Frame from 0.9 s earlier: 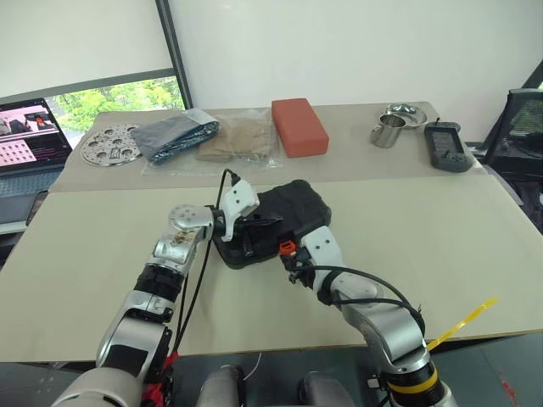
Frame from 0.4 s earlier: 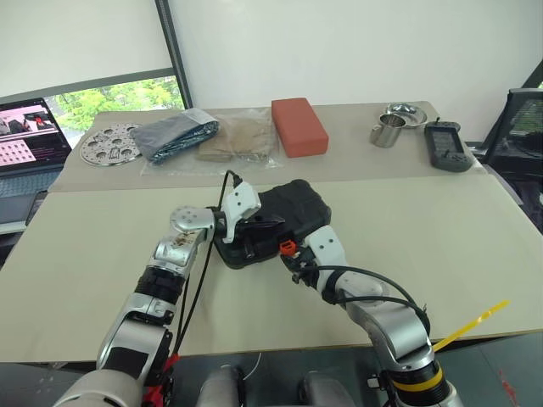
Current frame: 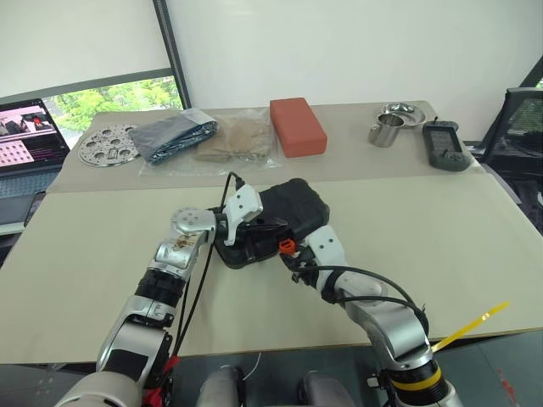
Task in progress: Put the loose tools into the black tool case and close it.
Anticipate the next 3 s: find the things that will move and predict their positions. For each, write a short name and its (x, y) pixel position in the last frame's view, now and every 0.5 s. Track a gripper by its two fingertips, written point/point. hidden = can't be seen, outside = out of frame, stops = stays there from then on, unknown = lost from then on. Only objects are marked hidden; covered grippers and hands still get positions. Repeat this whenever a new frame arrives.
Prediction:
black tool case with orange latch: (271, 222) (270, 220) (267, 221) (266, 221) (266, 221) (260, 220) (256, 220)
left gripper: (288, 224)/(288, 226) (290, 226)/(290, 229) (288, 226)/(288, 228) (287, 226)/(287, 228) (287, 226)/(287, 228) (281, 224)/(281, 226) (249, 208)/(250, 210)
right gripper: (281, 253)/(300, 242) (279, 243)/(300, 235) (283, 239)/(304, 226) (286, 241)/(296, 234) (286, 247)/(289, 244) (283, 240)/(287, 237) (304, 246)/(307, 242)

